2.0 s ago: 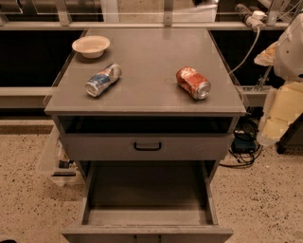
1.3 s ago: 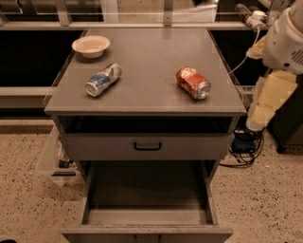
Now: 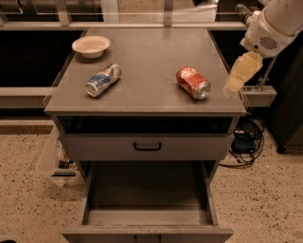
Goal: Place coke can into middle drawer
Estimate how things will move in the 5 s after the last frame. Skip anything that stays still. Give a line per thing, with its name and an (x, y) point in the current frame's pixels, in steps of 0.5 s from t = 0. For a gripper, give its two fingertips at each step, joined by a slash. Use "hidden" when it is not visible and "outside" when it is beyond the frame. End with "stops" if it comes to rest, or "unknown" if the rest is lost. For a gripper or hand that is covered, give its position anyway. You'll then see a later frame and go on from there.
red coke can: (193, 83) (193, 83) (193, 83) (193, 83) (193, 84) (192, 86) (191, 88) (191, 88) (210, 92) (229, 102) (234, 120)
robot gripper: (228, 94)/(229, 79) (211, 89)/(214, 75) (195, 89)/(200, 75) (180, 92)/(187, 78) (174, 94)/(182, 80) (175, 93)/(181, 83) (177, 91)/(180, 85) (177, 91)/(180, 84) (194, 91)/(196, 85) (212, 97)/(213, 92) (217, 113)/(217, 107)

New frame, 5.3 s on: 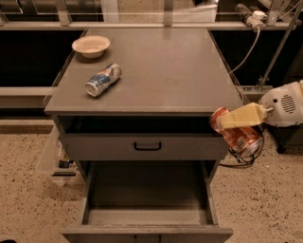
red coke can: (237, 132) (233, 143) (218, 175) (208, 197) (200, 201) (193, 196) (187, 195) (187, 198) (187, 198) (184, 201) (177, 207)
robot gripper: (220, 123)/(219, 117) (217, 134)/(217, 128) (204, 167)/(205, 161) (194, 188)/(195, 183) (187, 192)/(189, 187) (182, 188)/(183, 184) (177, 186)/(178, 184) (177, 188)/(179, 186) (176, 188)/(179, 188) (174, 187)/(178, 190) (172, 184)/(177, 193)

